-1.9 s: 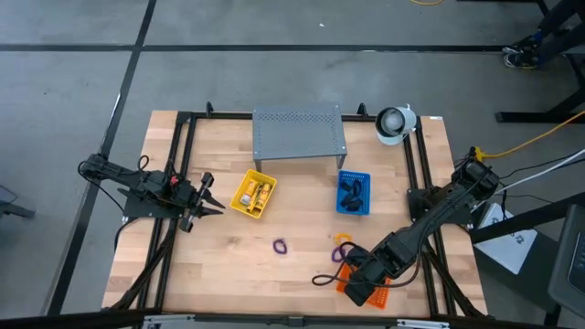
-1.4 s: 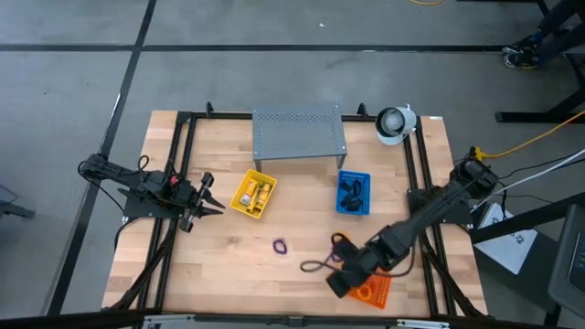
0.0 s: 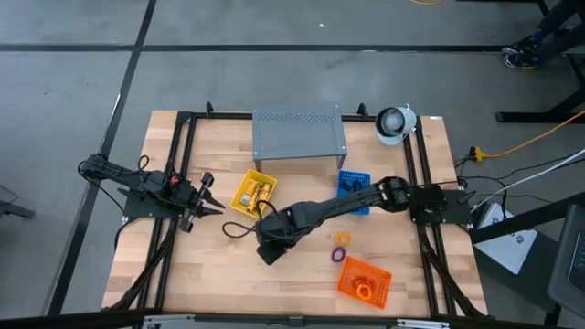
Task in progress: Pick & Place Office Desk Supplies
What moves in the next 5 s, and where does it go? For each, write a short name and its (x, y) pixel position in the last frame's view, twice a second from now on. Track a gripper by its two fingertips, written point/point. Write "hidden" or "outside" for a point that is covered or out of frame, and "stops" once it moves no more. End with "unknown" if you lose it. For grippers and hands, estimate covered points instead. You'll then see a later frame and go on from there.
robot's right gripper: (276, 249)/(283, 244) (283, 250)/(290, 244) (287, 247)/(290, 245) (285, 251)/(285, 250) (267, 249)/(267, 249) (308, 244)/(308, 244) (342, 267)/(342, 267) (351, 282)/(351, 282) (361, 284)/(361, 284) (364, 278)/(364, 278) (358, 278)/(370, 275)

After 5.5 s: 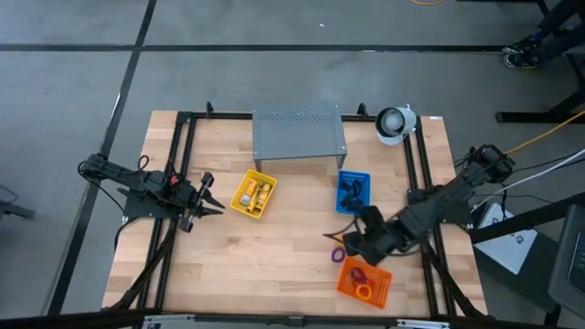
purple hair tie: (338, 254) (338, 254) (338, 254) (338, 254) (338, 254) (337, 255) (334, 250) (330, 242) (335, 250) (354, 280) (364, 285)
robot's right gripper: (353, 242)/(362, 239) (346, 245)/(351, 244) (346, 249)/(352, 248) (344, 244)/(350, 244) (343, 242)/(348, 241) (340, 244)/(346, 244) (342, 244)/(342, 244) (337, 242)/(337, 242) (334, 233)/(334, 233) (358, 272)/(358, 272) (371, 276)/(371, 276)

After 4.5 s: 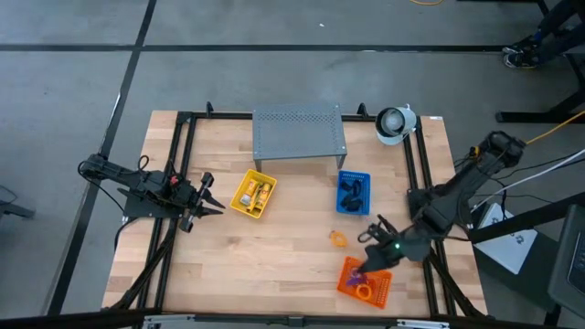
purple hair tie: (354, 280) (364, 285) (368, 285) (371, 284) stops
orange hair tie: (338, 239) (338, 239) (338, 239) (338, 239) (338, 239) hidden hidden hidden hidden (276, 257) (292, 260)
robot's right gripper: (358, 272)/(358, 272) (371, 276)/(371, 276) (361, 282)/(369, 281) (343, 241)/(347, 241) (332, 246)/(337, 238) (331, 247)/(336, 237) (330, 246)/(335, 237) (324, 246)/(325, 244) (269, 235)/(270, 235) (266, 264)/(266, 264) (317, 274)/(317, 274)

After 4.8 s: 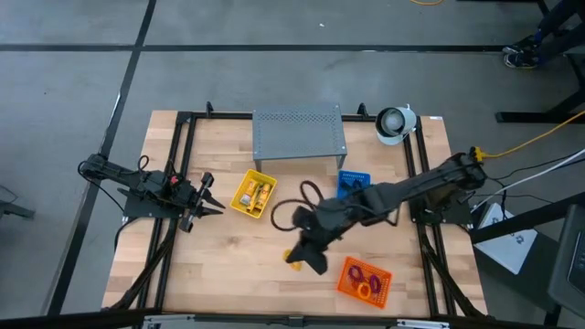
orange hair tie: (292, 260) hidden hidden hidden hidden hidden hidden (353, 277) stops
robot's right gripper: (287, 262)/(287, 262) (356, 289)/(356, 289) (368, 291)/(368, 291) (354, 287)/(354, 287) (361, 279)/(361, 279) (354, 283)/(362, 280) (335, 274)/(344, 271) (323, 246)/(333, 240) (299, 216)/(307, 207) (296, 201)/(304, 192) (296, 200)/(304, 192)

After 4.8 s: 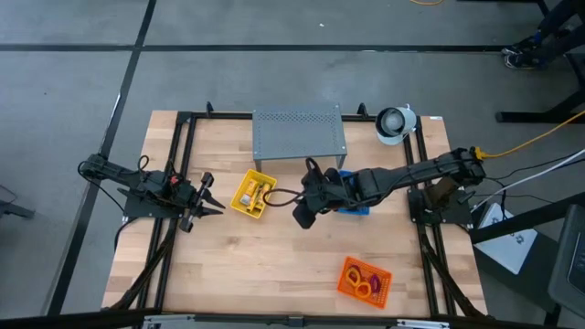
yellow basket with glue sticks: (253, 193) (253, 193) (253, 193) (253, 193) (253, 193) (253, 193) (253, 193) (253, 193) (256, 191) (252, 162) (254, 133)
robot's left gripper: (225, 209)/(223, 213) (226, 192)/(225, 196) (225, 176)/(224, 179) (228, 179)/(227, 181) (224, 179)/(229, 184) (238, 184)/(246, 188) (239, 190)/(248, 194) (244, 190)/(244, 190) (249, 191)/(249, 191) (239, 164)/(239, 164) (242, 132)/(242, 132)

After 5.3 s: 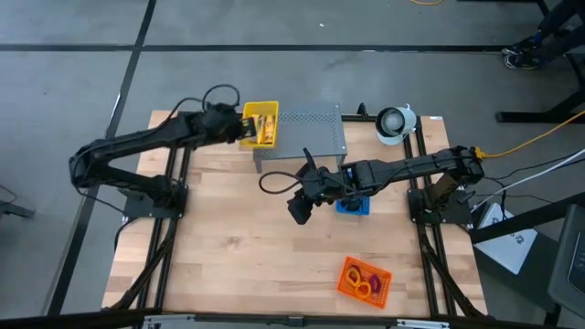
robot's left gripper: (246, 127)/(246, 127) (249, 116)/(249, 116) (255, 123)/(255, 123) (252, 126)/(253, 126) (255, 128)/(255, 128) (252, 129)/(253, 129) (251, 129)/(253, 129) (248, 126)/(254, 125) (235, 113)/(243, 114) (224, 124)/(230, 126) (231, 146)/(237, 150)
robot's right gripper: (288, 202)/(295, 194) (288, 202)/(294, 192) (288, 205)/(293, 195) (287, 206)/(292, 195) (288, 208)/(292, 197) (288, 208)/(292, 197) (288, 208)/(292, 197) (287, 207)/(292, 197) (277, 195)/(281, 185) (271, 165)/(277, 160) (260, 145)/(266, 140)

